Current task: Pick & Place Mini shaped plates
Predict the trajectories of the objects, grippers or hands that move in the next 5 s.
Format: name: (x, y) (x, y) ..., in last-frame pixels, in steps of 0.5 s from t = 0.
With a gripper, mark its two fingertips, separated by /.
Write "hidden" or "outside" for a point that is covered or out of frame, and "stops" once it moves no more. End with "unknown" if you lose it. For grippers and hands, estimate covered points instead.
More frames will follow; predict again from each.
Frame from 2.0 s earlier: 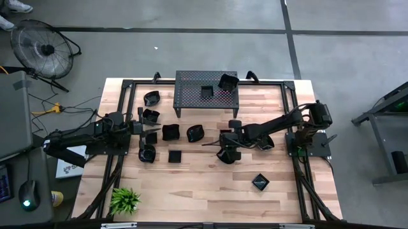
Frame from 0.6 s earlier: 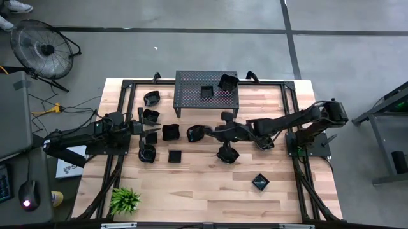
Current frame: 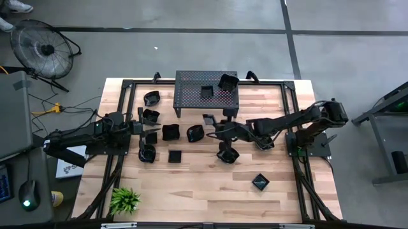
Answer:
small black square dish: (209, 119) (210, 118) (205, 113) (205, 104) (208, 94) (207, 92) stops
robot's right gripper: (213, 125)/(213, 125) (214, 123)/(214, 123) (210, 122)/(210, 122) (208, 109)/(208, 109) (212, 99)/(212, 98) (211, 96)/(211, 96) (210, 94)/(210, 94) (210, 95)/(210, 94) (210, 95)/(210, 92) (211, 97)/(211, 93) (213, 120)/(213, 116)

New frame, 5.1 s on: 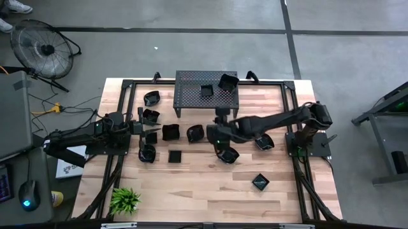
robot's right gripper: (214, 125)/(214, 121) (227, 146)/(227, 142) (245, 163)/(247, 159) (249, 180)/(252, 177) (253, 187)/(256, 184) (254, 186)/(257, 183) (255, 186)/(257, 183) (256, 186)/(257, 185) (250, 190)/(251, 189) (243, 186)/(243, 186) (246, 187)/(246, 186)

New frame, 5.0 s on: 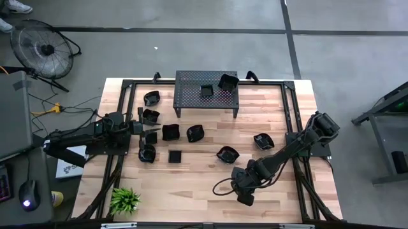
robot's right gripper: (246, 187)/(246, 186) (249, 187)/(251, 182) (249, 187)/(251, 182) (244, 194)/(247, 188) (243, 197)/(244, 191) (244, 197)/(246, 191) (243, 197)/(245, 191) (243, 195)/(244, 192) (245, 190)/(245, 190) (239, 173)/(239, 173) (222, 145)/(222, 145)

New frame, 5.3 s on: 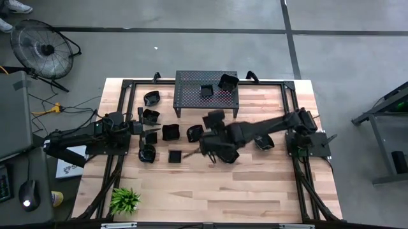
small black square dish: (210, 122) (207, 99) hidden hidden hidden hidden hidden hidden hidden hidden hidden
robot's right gripper: (214, 126)/(214, 126) (210, 104)/(210, 104) (211, 91)/(211, 91) (208, 90)/(208, 90) (208, 89)/(208, 89) (210, 91)/(210, 91) (209, 93)/(209, 93) (209, 94)/(209, 93) (209, 95)/(208, 92) (210, 96)/(209, 92) (218, 107)/(218, 103)

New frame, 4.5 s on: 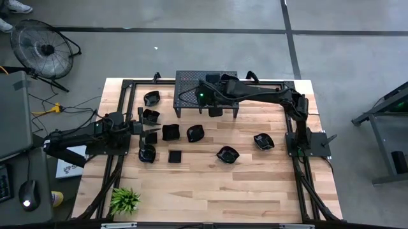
robot's right gripper: (210, 96)/(209, 92) (218, 107)/(218, 103) (219, 128)/(219, 124) (224, 148)/(224, 144) (251, 148)/(253, 144) (261, 152)/(263, 149) (272, 151)/(272, 147) (269, 149)/(269, 146) (268, 150)/(268, 146) stops

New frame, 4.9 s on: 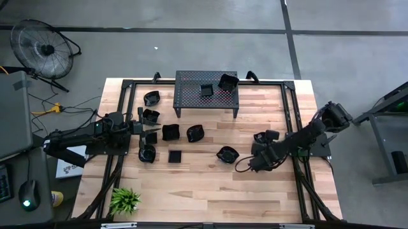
black leaf-shaped dish: (263, 140) (263, 139) (263, 139) (260, 141) (254, 144) (248, 147) (245, 149) (230, 148) (220, 144) (212, 140) (203, 138)
robot's left gripper: (161, 125)/(161, 129) (161, 125)/(161, 129) (161, 125)/(161, 129) (161, 125)/(161, 129) (161, 125)/(161, 129) (161, 125)/(161, 129) (161, 125)/(161, 128) (163, 122)/(163, 132) (174, 125)/(173, 135) (189, 128)/(185, 136) (188, 130)/(183, 136)
robot's right gripper: (266, 148)/(267, 145) (265, 148)/(265, 144) (264, 147)/(265, 147) (262, 147)/(262, 147) (252, 149)/(252, 149) (250, 156)/(250, 156) (248, 156)/(248, 156) (236, 157)/(236, 157) (225, 152)/(225, 152) (217, 148)/(217, 148) (209, 146)/(209, 146)

